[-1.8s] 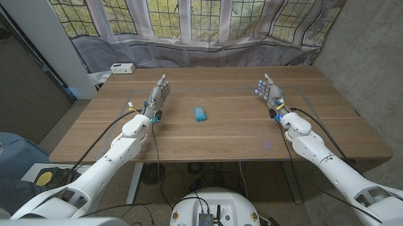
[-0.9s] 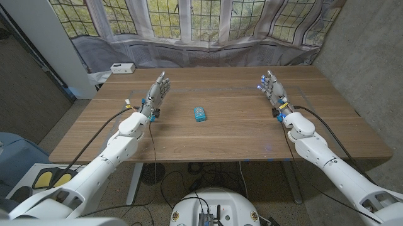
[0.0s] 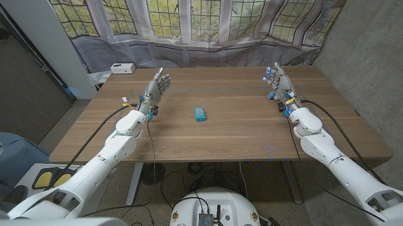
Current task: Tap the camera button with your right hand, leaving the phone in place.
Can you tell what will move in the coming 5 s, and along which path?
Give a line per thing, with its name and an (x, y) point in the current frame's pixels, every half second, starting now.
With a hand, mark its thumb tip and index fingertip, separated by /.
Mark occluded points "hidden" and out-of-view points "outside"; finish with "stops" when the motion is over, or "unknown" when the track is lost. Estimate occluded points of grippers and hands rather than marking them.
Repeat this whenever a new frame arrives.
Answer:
right robot hand: (276, 63)/(268, 69) (280, 62)/(271, 67) (285, 62)/(277, 67) (290, 62)/(284, 67) (295, 62)/(289, 67) (295, 64)/(290, 67) (292, 67)/(291, 67) (288, 71)/(290, 68) (284, 75)/(289, 70) (279, 78)/(287, 71) (276, 81)/(286, 72)

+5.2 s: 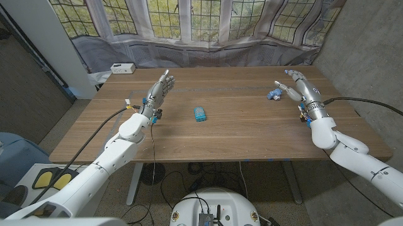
right robot hand: (275, 82)/(285, 72) (272, 84)/(282, 72) (269, 85)/(280, 73) (267, 86)/(277, 75) (266, 86)/(276, 77) (266, 88)/(275, 78) (266, 90)/(275, 80) (266, 91)/(274, 83) (267, 93)/(273, 85) (266, 94)/(273, 87) (266, 95)/(273, 89)

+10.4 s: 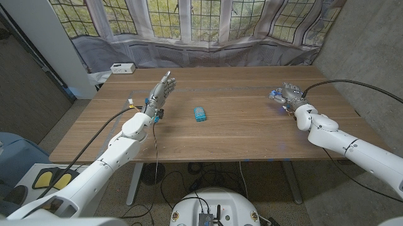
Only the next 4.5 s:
right robot hand: (269, 97)/(276, 90) (269, 96)/(275, 89) (269, 96)/(276, 84) (268, 94)/(276, 80) (264, 90)/(275, 77) (261, 85)/(273, 74) (258, 81)/(271, 70) (256, 77)/(268, 68) (257, 74)/(265, 68) (258, 71)/(263, 68)

